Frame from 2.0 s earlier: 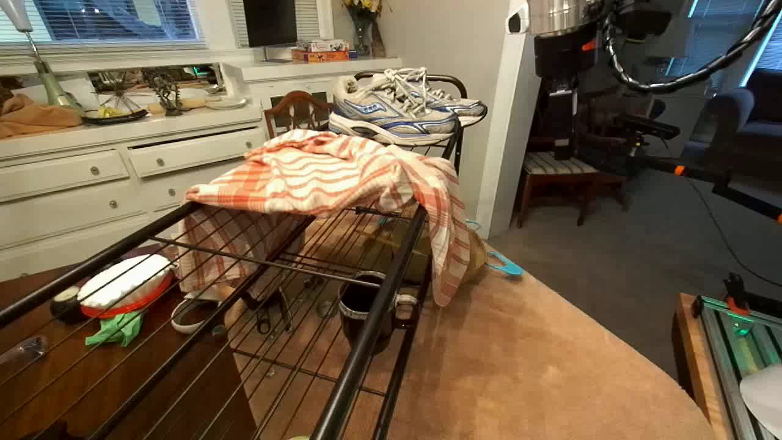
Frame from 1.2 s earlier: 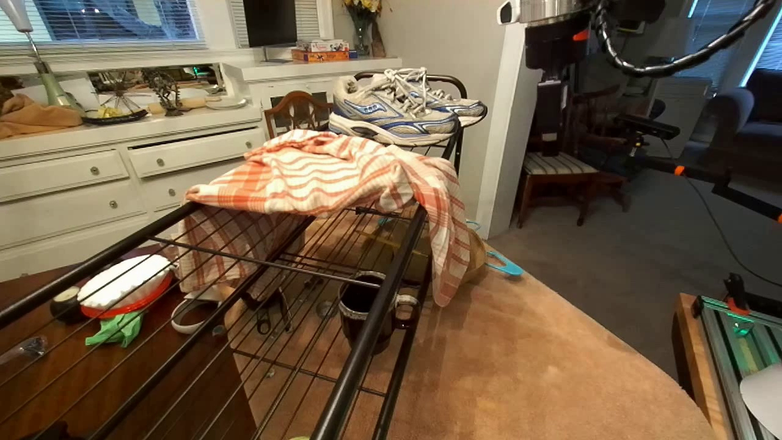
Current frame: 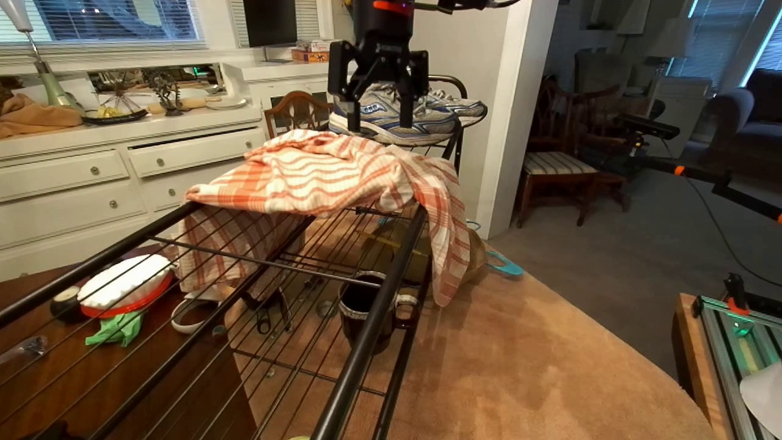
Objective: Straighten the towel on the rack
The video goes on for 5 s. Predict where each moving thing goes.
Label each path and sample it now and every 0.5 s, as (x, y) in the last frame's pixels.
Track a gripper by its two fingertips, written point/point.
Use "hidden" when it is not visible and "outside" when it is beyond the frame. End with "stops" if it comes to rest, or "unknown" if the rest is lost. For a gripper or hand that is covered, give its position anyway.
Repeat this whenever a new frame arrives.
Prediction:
orange and white striped towel: (328, 198) (328, 198) (328, 198) (328, 182) (325, 177) (323, 176) (320, 175) (318, 175) (318, 196) (315, 209) (315, 212)
gripper: (404, 129)/(356, 133) (379, 160)/(352, 164) (367, 162)/(365, 162) (356, 121)/(354, 121) (345, 78)/(343, 78) (338, 74)/(337, 75) (344, 93)/(344, 94) (353, 105)/(354, 107) (371, 142)/(373, 144) (382, 147)/(390, 157) (418, 90)/(426, 108)

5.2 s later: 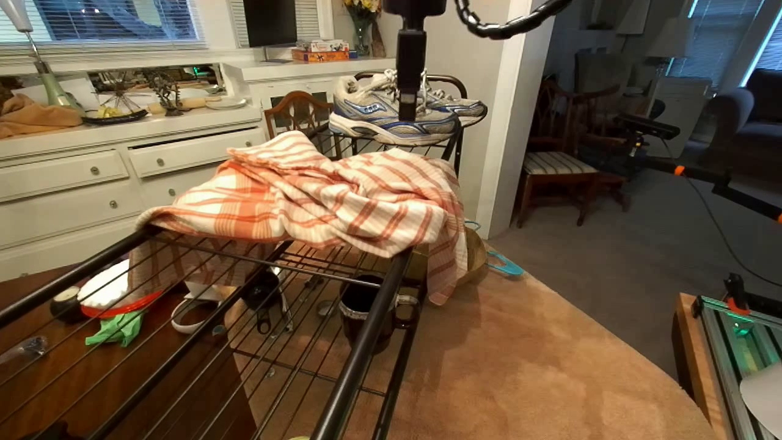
orange and white striped towel: (315, 213) (315, 213) (315, 213) (315, 213) (315, 213) (315, 213) (315, 212) (314, 206) (311, 194) (304, 187) (286, 213)
gripper: (409, 99)/(408, 120) (373, 116)/(340, 131) (339, 101)/(279, 108) (341, 106)/(284, 117) (320, 136)/(263, 154) (304, 144)/(254, 168) (298, 153)/(271, 171) (282, 150)/(280, 151) (283, 106)/(281, 107) (298, 95)/(297, 95) (327, 144)/(326, 144)

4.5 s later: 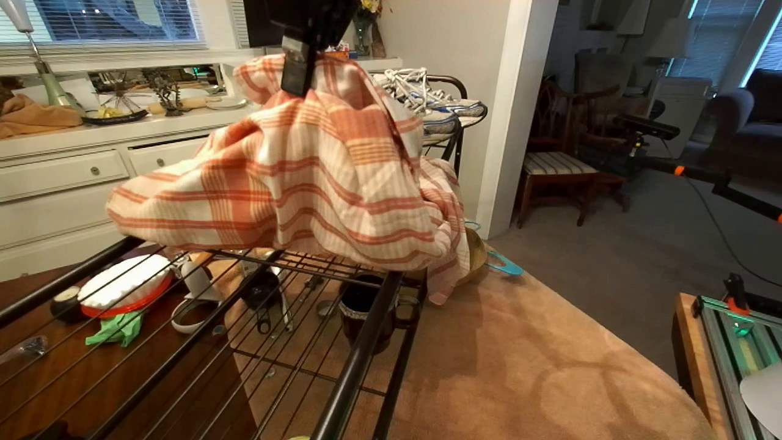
orange and white striped towel: (305, 186) (287, 212) (276, 237) (266, 258) (259, 279) (257, 294) (260, 298) (264, 297) stops
gripper: (298, 94)/(296, 94) (323, 140)/(323, 139) (348, 212)/(349, 213) (323, 291)/(324, 294) (279, 367)/(280, 372) outside (188, 348)/outside (258, 168)/(241, 217) (360, 124)/(344, 153) (393, 115)/(383, 147) (426, 139)/(409, 178)

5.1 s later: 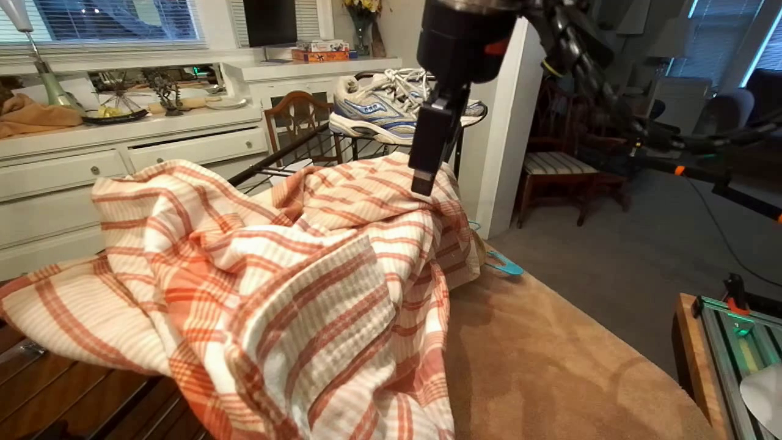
orange and white striped towel: (266, 296) (266, 296) (266, 296) (266, 296) (266, 296) (266, 296) (266, 296) (266, 296) (266, 296) (267, 293) (275, 282)
gripper: (438, 151)/(421, 190) (483, 155)/(466, 195) (493, 163)/(477, 204) (506, 196)/(497, 247) (523, 218)/(509, 272) (526, 232)/(497, 281) (506, 236)/(469, 277) (478, 245)/(453, 266) (455, 255)/(454, 257) (455, 209)/(454, 210) (455, 120)/(455, 121)

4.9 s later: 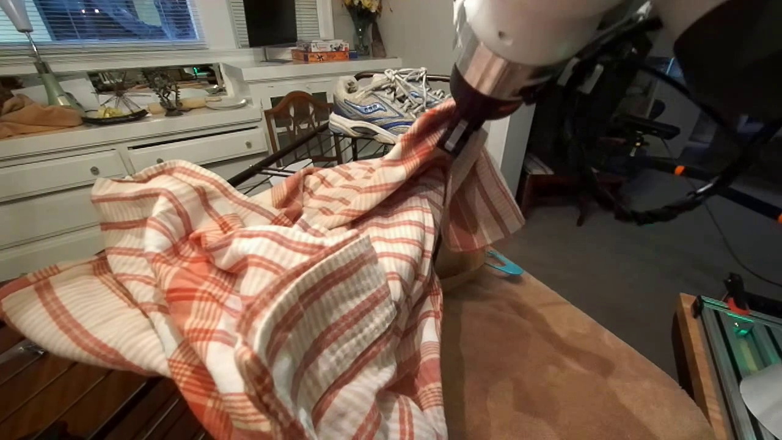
orange and white striped towel: (275, 284) (276, 270) (269, 271) (261, 274) (256, 280) (256, 284) stops
gripper: (460, 135)/(459, 136) (404, 57)/(403, 58) (329, 55)/(329, 56) (289, 58)/(289, 59) (279, 77)/(279, 78) (275, 73)/(267, 89) (266, 20)/(244, 67) (241, 12)/(211, 60) (245, 105)/(222, 140) (270, 171)/(251, 197) (272, 214)/(265, 224)

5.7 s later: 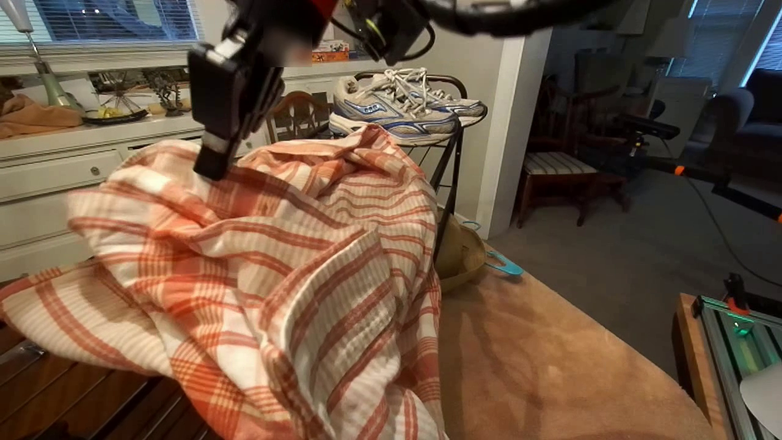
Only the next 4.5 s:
orange and white striped towel: (253, 284) (239, 265) (226, 276) (235, 289) (235, 291) (224, 292) (214, 291) (208, 285) (220, 301) (220, 302)
gripper: (211, 176)/(210, 177) (87, 67)/(85, 67) outside (15, 166)/(14, 167) (36, 182)/(35, 183) outside outside outside outside outside

